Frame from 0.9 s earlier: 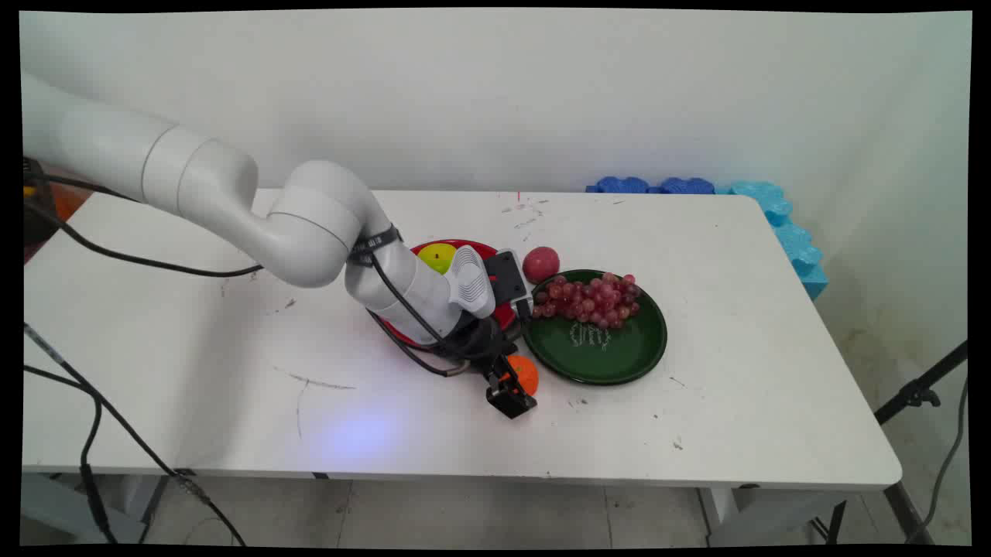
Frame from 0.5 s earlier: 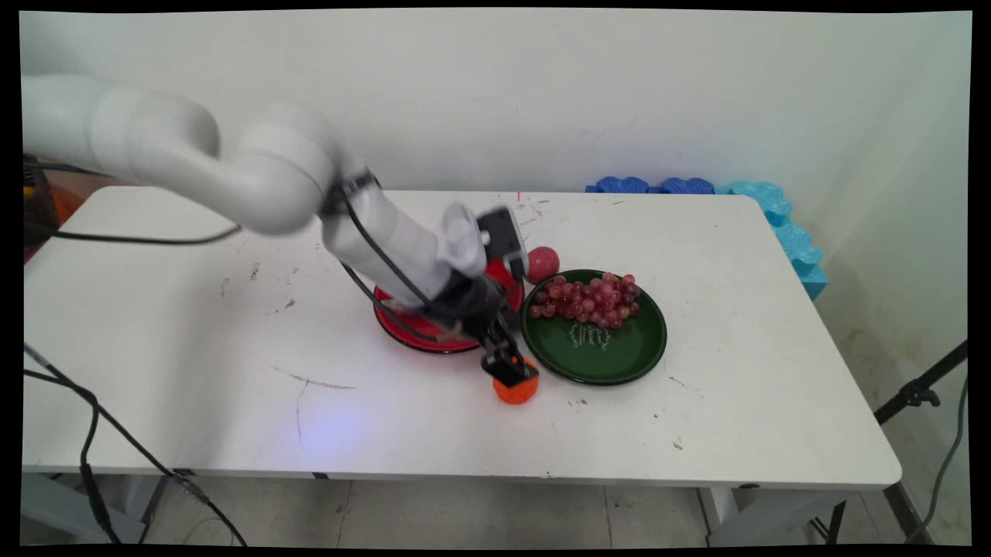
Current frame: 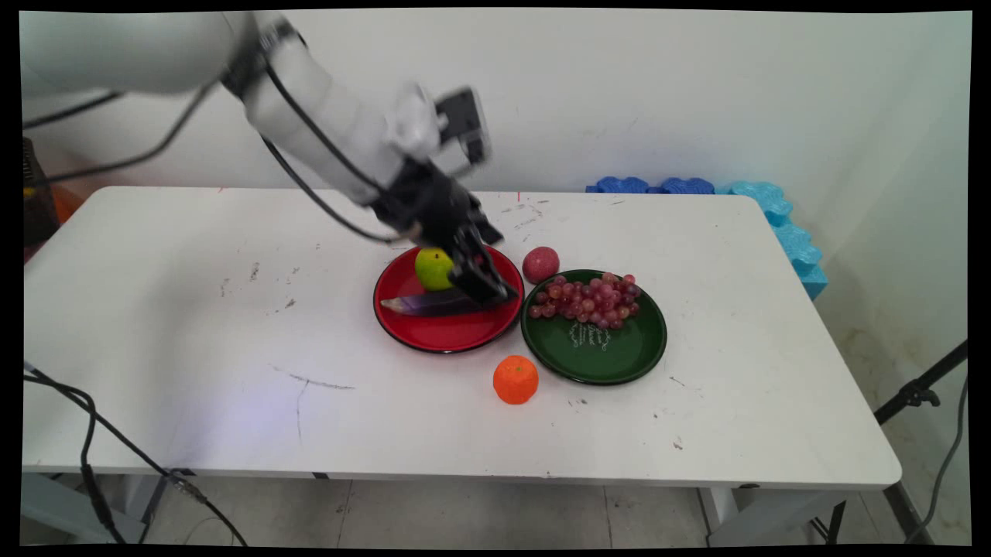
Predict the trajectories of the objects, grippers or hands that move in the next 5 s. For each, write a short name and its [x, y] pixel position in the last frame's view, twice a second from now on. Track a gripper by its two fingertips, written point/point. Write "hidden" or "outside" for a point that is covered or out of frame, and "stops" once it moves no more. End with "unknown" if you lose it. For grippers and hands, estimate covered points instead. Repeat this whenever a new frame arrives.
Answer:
purple eggplant: [448, 300] [448, 300] [448, 300] [448, 300] [448, 300] [448, 300] [452, 289] [460, 271] [478, 243] [496, 273] [500, 354]
black robot gripper: [499, 300]/[499, 240] [471, 239]/[468, 185] [471, 254]/[467, 207] [472, 274]/[469, 236] [476, 288]/[473, 258] [481, 301]/[478, 278] [488, 293]/[485, 274] [495, 274]/[492, 256] [519, 242]/[516, 223] [541, 272]/[538, 250] [545, 358]/[542, 333]

